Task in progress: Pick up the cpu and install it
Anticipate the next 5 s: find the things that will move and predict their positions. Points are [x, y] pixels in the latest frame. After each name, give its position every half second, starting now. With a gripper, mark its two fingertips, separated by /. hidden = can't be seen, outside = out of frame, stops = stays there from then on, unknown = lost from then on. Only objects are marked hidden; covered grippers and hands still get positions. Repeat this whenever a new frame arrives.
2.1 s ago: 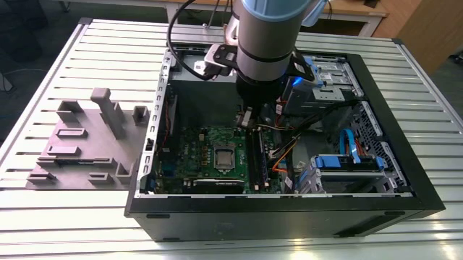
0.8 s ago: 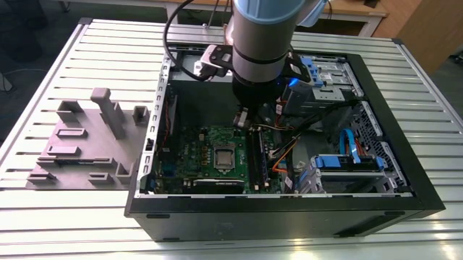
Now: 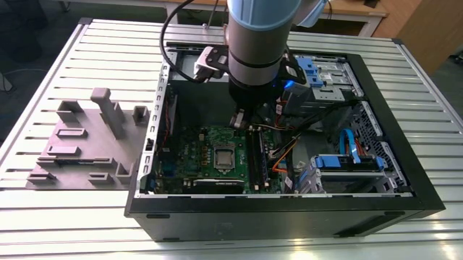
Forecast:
gripper: [247, 126]/[247, 126] [247, 126]/[247, 126] [247, 127]/[247, 127] [247, 130]/[247, 130] [247, 130]/[247, 131] [247, 133]/[247, 133] [246, 136]/[246, 136] [245, 138]/[245, 138] [245, 141]/[245, 141] [245, 145]/[245, 145] [245, 145]/[245, 145]

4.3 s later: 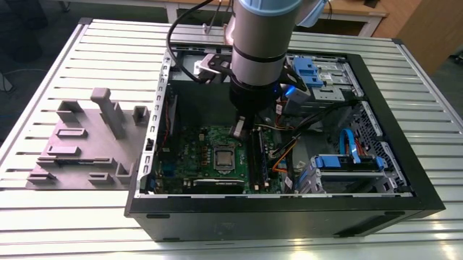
gripper: [245, 144]/[245, 144] [245, 145]/[245, 145] [245, 146]/[245, 146] [245, 146]/[245, 147] [244, 147]/[244, 147] [242, 148]/[242, 148] [242, 149]/[242, 149] [242, 149]/[242, 149] [242, 150]/[242, 150] [239, 150]/[239, 150] [237, 151]/[237, 151]

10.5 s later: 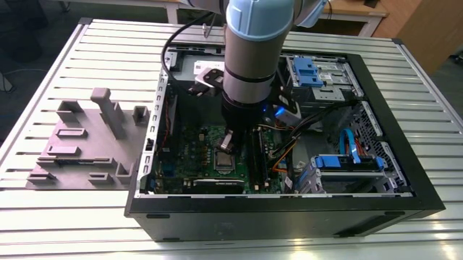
gripper: [239, 157]/[239, 157] [239, 159]/[239, 159] [239, 160]/[239, 160] [239, 161]/[239, 161] [239, 162]/[239, 162] [239, 163]/[239, 163] [239, 164]/[239, 164] stops

